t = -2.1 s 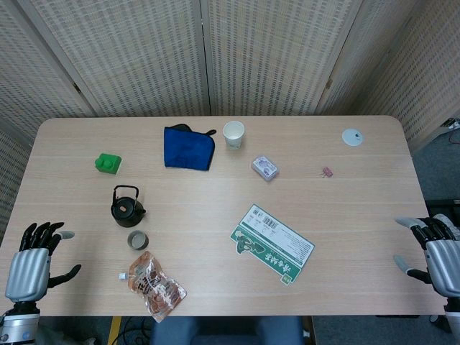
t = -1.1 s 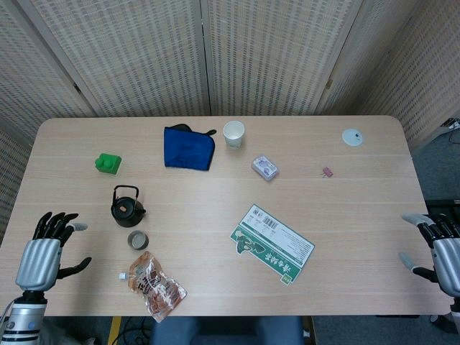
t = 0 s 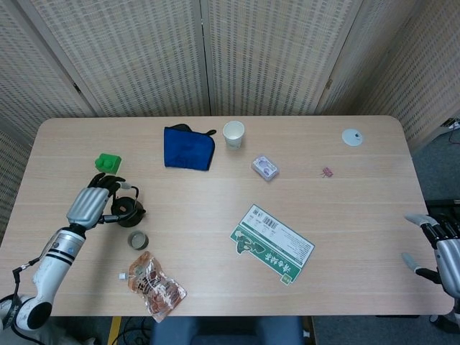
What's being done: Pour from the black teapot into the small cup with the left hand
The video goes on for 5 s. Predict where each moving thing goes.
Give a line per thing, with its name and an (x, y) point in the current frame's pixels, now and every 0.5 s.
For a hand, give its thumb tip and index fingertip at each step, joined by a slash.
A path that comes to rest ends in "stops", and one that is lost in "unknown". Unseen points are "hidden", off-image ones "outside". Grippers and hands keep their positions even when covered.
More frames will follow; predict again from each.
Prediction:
left robot hand: (136, 211)/(130, 187) (149, 211)/(142, 189) (143, 198)/(132, 180) (142, 192)/(129, 182) (144, 195)/(129, 188) (144, 198)/(129, 191) (136, 211)/(125, 207) (123, 233)/(128, 208) (119, 234)/(128, 205) (118, 226)/(127, 197) (118, 217)/(125, 189)

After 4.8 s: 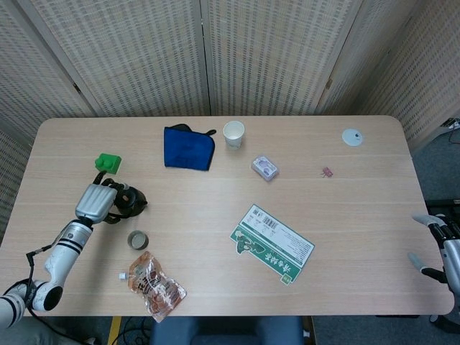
left robot hand: (119, 219)/(126, 190) (116, 214)/(124, 186) (115, 228)/(122, 201) (116, 230)/(121, 205) (117, 231)/(122, 207) (119, 233)/(123, 208) (120, 234)/(124, 208) (122, 236)/(124, 210) (121, 238)/(124, 211) (122, 240)/(123, 212) (124, 236)/(121, 210)

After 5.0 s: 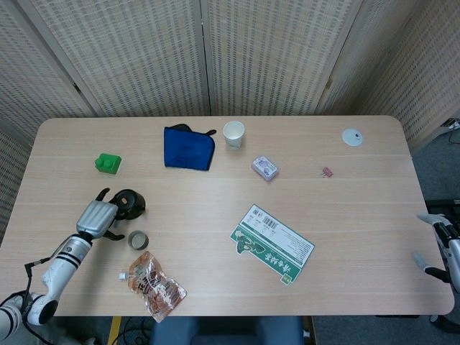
black teapot: (128, 205) (125, 211) (115, 214) (104, 212) (101, 213) (104, 219) (107, 225) (107, 230) (106, 233) (109, 232) (109, 229)
left robot hand: (124, 236)/(121, 210) (129, 219)/(117, 211) (128, 205)/(106, 208) (117, 201)/(95, 207) (112, 200)/(91, 208) (113, 206)/(95, 215) (118, 215)/(98, 222) (121, 220)/(102, 227) (123, 223)/(104, 230) (125, 224)/(107, 230) (129, 223)/(110, 229)
right robot hand: (413, 252)/(418, 216) (416, 252)/(421, 214) (416, 252)/(421, 214) (415, 252)/(420, 215) (414, 252)/(419, 215) (415, 248)/(422, 209) (416, 246)/(422, 206) (415, 245)/(420, 207) (416, 246)/(421, 207) (418, 247)/(424, 207) (420, 248)/(427, 208)

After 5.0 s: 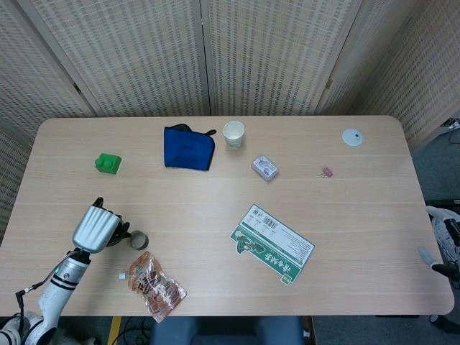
black teapot: (109, 229) (108, 226) (109, 226) (110, 226) (109, 223) (107, 221) (106, 221) (107, 222) (116, 226) (124, 226) (125, 219)
left robot hand: (129, 223)/(110, 229) (127, 223)/(111, 229) (130, 225)/(113, 230) (132, 227)/(115, 231) (131, 226)/(115, 230) (130, 224)/(114, 229) (129, 224)/(114, 229) (129, 224)/(114, 229) (130, 221)/(114, 226) (128, 215)/(112, 221) (130, 206)/(109, 213)

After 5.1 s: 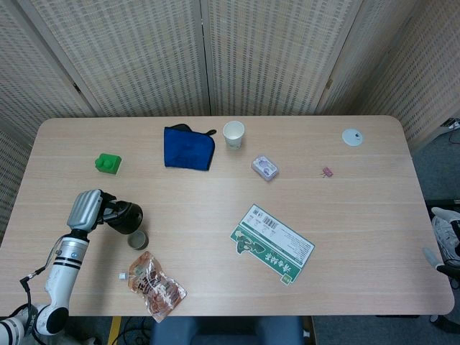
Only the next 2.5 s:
black teapot: (124, 217) (114, 211) (113, 212) (114, 213) (113, 216) (112, 217)
left robot hand: (132, 204)/(109, 211) (125, 197)/(103, 206) (128, 201)/(104, 207) (130, 204)/(106, 209) (131, 208)/(111, 210) (132, 209)/(113, 208)

